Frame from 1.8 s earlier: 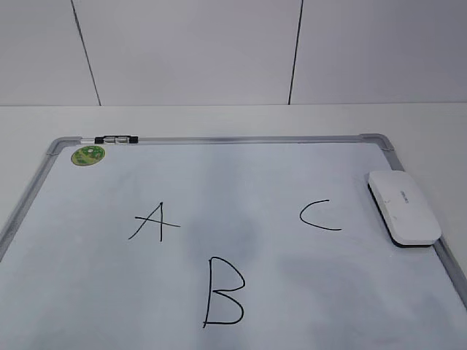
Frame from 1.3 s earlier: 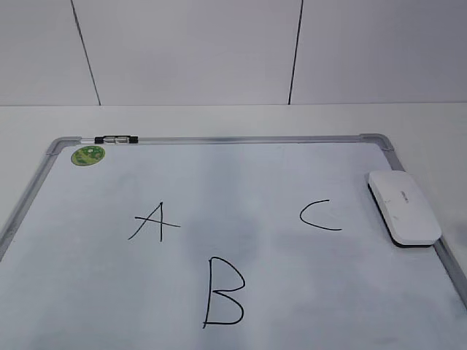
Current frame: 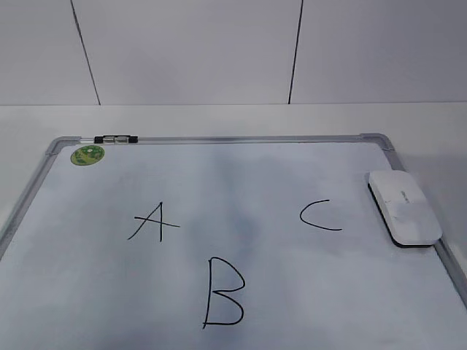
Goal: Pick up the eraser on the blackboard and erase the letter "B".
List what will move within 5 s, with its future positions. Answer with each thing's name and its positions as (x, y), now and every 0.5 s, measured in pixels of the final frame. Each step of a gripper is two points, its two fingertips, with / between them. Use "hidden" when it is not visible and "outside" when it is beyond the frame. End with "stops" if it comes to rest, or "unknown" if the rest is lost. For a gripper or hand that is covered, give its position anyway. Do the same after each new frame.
white eraser: (404, 208) (404, 208) (404, 208) (404, 208) (404, 208) (404, 208) (404, 208) (404, 208) (405, 208) (407, 208) (410, 187)
robot's left gripper: outside (18, 188)/(34, 189) (30, 202)/(45, 203) (33, 209)/(47, 210) (37, 209)/(44, 210) (38, 210)/(45, 210) (43, 210)/(44, 210) stops
robot's right gripper: outside outside outside (465, 249)/outside (431, 231)/outside (408, 220)/(449, 226) (397, 196)/(440, 202) (387, 201)/(434, 204) (378, 204)/(422, 206) (382, 212)/(420, 214) (384, 191)/(422, 193)

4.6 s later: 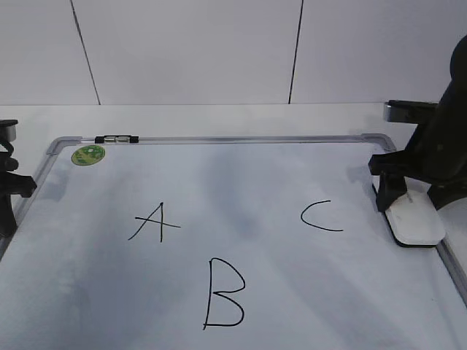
white eraser: (408, 209) (410, 182) (352, 183) (263, 233) (262, 244) (251, 251) (239, 254) (254, 259) (257, 265) (243, 273) (230, 286)
robot's right gripper: (383, 209)/(420, 211) (384, 184)/(422, 186) (330, 178)/(366, 178) (234, 234)/(271, 220) (233, 249)/(268, 231) (222, 256)/(253, 237) (212, 264)/(240, 243) (234, 268)/(257, 240) (236, 294)/(257, 258) (234, 298)/(255, 264) (213, 313)/(236, 280)

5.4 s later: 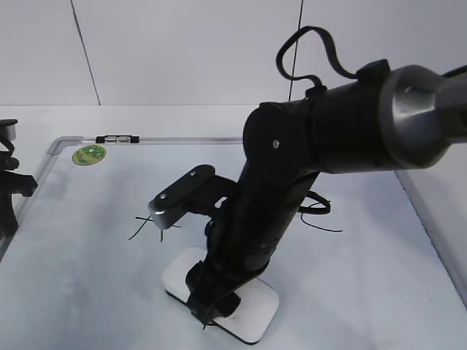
white eraser: (220, 295) (225, 289) (233, 277) (241, 265) (258, 255) (246, 266) (232, 280) (221, 290) (237, 276) (253, 263) (257, 263)
robot's right gripper: (202, 331)/(226, 295) outside/(200, 327) (188, 344)/(219, 305) (225, 286)/(256, 262) (247, 268)/(278, 249) (253, 263)/(285, 246) (248, 268)/(279, 250) (192, 332)/(225, 299) (199, 322)/(233, 294) (252, 267)/(285, 251) (235, 285)/(265, 261)

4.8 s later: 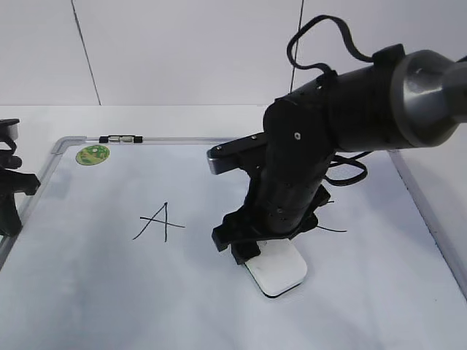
white eraser: (264, 254) (242, 282) (219, 310) (286, 227) (362, 190) (411, 171) (407, 176) (407, 185) (408, 188) (405, 192) (404, 199)
robot's right gripper: (245, 274)/(277, 255) (188, 337)/(221, 300) (192, 333)/(226, 294) (251, 231)/(288, 211) (354, 178)/(394, 173) (385, 175)/(425, 170) (378, 177)/(417, 173) (390, 187)/(428, 183) (380, 194)/(417, 191) (381, 194)/(418, 191) (381, 198)/(419, 195)

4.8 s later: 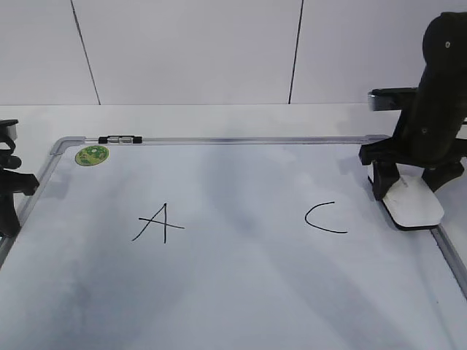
robot's left gripper: (48, 213)/(49, 213) (48, 213)/(49, 213) (48, 213)/(49, 213) (48, 213)/(50, 213) (40, 216)/(57, 216) (8, 195)/(27, 196) outside outside outside stops
robot's right gripper: (381, 198)/(417, 195) (380, 200)/(423, 197) (385, 184)/(428, 181) (370, 158)/(413, 158) (373, 146)/(416, 146) (391, 107)/(439, 109) (450, 149)/outside outside outside outside outside

